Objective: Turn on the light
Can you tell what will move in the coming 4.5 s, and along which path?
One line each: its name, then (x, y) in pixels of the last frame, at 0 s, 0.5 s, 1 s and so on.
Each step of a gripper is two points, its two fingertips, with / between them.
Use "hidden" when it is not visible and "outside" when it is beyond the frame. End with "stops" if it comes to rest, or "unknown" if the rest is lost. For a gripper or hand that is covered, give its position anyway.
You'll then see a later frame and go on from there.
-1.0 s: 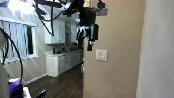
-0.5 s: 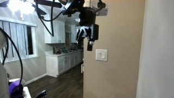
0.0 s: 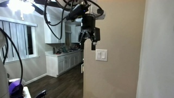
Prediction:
black robot gripper: (82, 49)/(93, 50) (89, 51)/(97, 51) (95, 53)/(101, 53) (100, 54)/(102, 55) (100, 56)/(101, 56) (99, 56)/(100, 56) (98, 56)/(98, 56) (98, 55)/(99, 55) (99, 55)/(100, 55) (100, 57)/(101, 57)

